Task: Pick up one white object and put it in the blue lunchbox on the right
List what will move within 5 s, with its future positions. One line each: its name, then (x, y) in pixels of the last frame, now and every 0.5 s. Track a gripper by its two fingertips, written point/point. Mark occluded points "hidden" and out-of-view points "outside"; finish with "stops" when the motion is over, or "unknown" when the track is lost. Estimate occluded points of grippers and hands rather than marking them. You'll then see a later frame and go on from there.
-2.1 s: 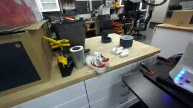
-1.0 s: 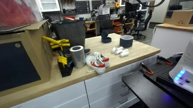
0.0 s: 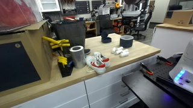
gripper: (129, 32)/(120, 32) (129, 33)/(120, 32) (129, 38)/(120, 38) (125, 43)/(115, 42) (121, 45)/(112, 44) (123, 46)/(115, 45) (121, 49)/(113, 48) (117, 50)/(109, 49) (114, 51)/(109, 50) (112, 51)/(110, 50) (113, 51)/(111, 50)

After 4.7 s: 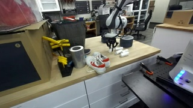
small white bottle: (111, 50) (113, 49) (114, 43) (117, 38) (123, 36) (125, 35) (126, 34) (127, 36) hidden hidden hidden
gripper: (112, 51)/(110, 50) (114, 50)/(112, 49) (115, 43)/(113, 43) (119, 39)/(116, 39) (125, 37)/(123, 37) (126, 35)/(124, 34) (129, 35)/(127, 34) (130, 37)/(129, 36) (129, 38)/(127, 36) (128, 36)/(122, 33) (127, 34)/(119, 32)

